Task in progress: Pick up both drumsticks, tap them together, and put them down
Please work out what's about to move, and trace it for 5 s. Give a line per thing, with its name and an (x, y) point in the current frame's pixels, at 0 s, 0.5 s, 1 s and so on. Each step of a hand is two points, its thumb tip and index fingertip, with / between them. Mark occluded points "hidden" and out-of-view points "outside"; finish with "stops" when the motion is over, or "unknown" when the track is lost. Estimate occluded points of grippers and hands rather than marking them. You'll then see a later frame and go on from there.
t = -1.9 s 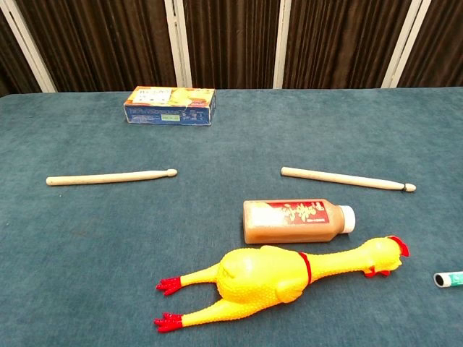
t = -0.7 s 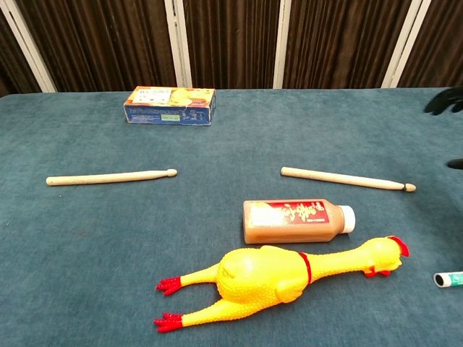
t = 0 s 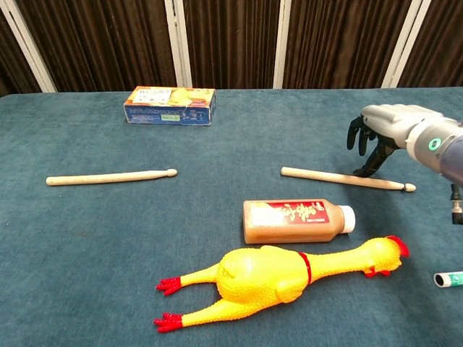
wooden drumstick with black band: (348, 179) (348, 179) (348, 180) (348, 181) (347, 180) (336, 165) (328, 114) (336, 34) (357, 3) (374, 0) (380, 1)
left robot hand: outside outside outside outside outside outside outside outside (41, 168)/(57, 143) (84, 174)/(91, 157) (90, 181)/(96, 167)
right robot hand: (354, 173)/(349, 148) (356, 184)/(354, 167) (353, 187)/(352, 174) (349, 188)/(350, 176) (347, 186)/(349, 175) (335, 172)/(337, 161) (331, 123)/(334, 110) (344, 50)/(350, 35) (358, 12)/(365, 0) (373, 6)/(380, 0) (380, 9)/(387, 0)

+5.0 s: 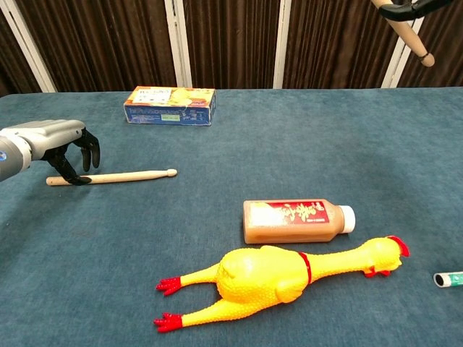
wooden drumstick with black band: (380, 1) (389, 2) (391, 1) (400, 0) (396, 1) (399, 1) (404, 0) (407, 0) (409, 0) (399, 0) (349, 6)
plain wooden drumstick: (111, 178) (111, 179) (108, 179) (103, 178) (103, 178) (103, 179) (101, 180) (99, 179) (95, 177) (110, 150) (144, 93)
left robot hand: (90, 180)/(96, 166) (95, 189)/(99, 176) (94, 187)/(95, 177) (89, 186)/(92, 175) (88, 189)/(93, 175) (88, 190)/(91, 177) (87, 190)/(91, 178) (82, 188)/(87, 176) (79, 186)/(82, 174) (93, 163)/(95, 150) (125, 115)/(126, 99)
right robot hand: (380, 9)/(386, 0) (389, 11)/(395, 0) (390, 9)/(396, 0) (396, 5)/(403, 0) (395, 9)/(401, 0) (398, 9)/(404, 0) (401, 8)/(407, 0) (403, 6)/(409, 0) (404, 4)/(410, 0) (396, 6)/(403, 0) (352, 18)/(363, 1)

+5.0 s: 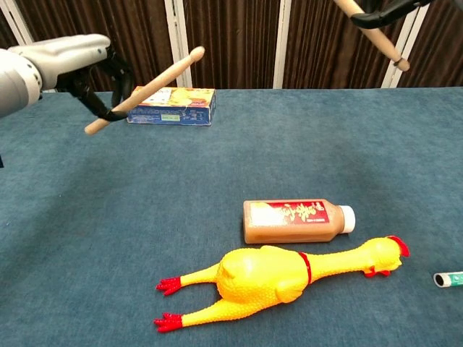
wooden drumstick with black band: (349, 6) (306, 3) (291, 10) (295, 25) (287, 27) (279, 31) (272, 38) (272, 46) (286, 46) (343, 61) (359, 90)
plain wooden drumstick: (144, 93) (173, 71) (184, 64) (191, 69) (195, 64) (203, 62) (213, 64) (220, 68) (216, 74) (136, 116) (96, 161)
left robot hand: (125, 115)/(126, 99) (156, 102)/(154, 85) (168, 98)/(165, 80) (174, 102)/(171, 85) (180, 96)/(176, 80) (187, 95)/(183, 79) (197, 96)/(192, 81) (203, 100)/(197, 85) (197, 108)/(193, 91) (115, 137)/(115, 123) (78, 173)/(80, 160)
right robot hand: (352, 18)/(363, 1) (307, 14)/(318, 0) (294, 24)/(301, 7) (306, 39)/(308, 22) (296, 39)/(297, 23) (289, 43)/(289, 26) (283, 50)/(283, 34) (282, 58)/(282, 40) (295, 57)/(297, 40) (348, 71)/(349, 55) (364, 100)/(365, 85)

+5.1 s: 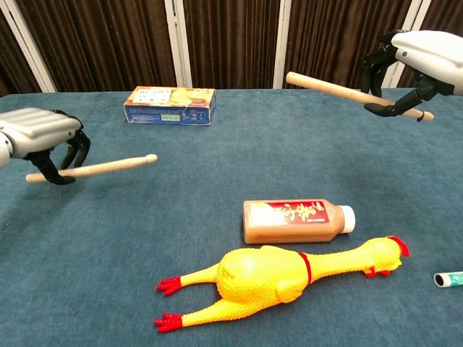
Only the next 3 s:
wooden drumstick with black band: (360, 97) (368, 89) (373, 91) (373, 121) (355, 160) (343, 170) (340, 168)
plain wooden drumstick: (91, 170) (101, 174) (107, 177) stops
left robot hand: (74, 180)/(76, 168) (81, 179)/(87, 168) (80, 178)/(98, 153) (83, 149)/(108, 105) (37, 62)/(33, 13) (23, 55)/(37, 4) (27, 67)/(53, 1)
right robot hand: (365, 106)/(365, 92) (373, 99)/(374, 84) (377, 100)/(378, 86) (376, 128)/(374, 114) (358, 166)/(354, 153) (355, 166)/(345, 155) (363, 160)/(340, 114)

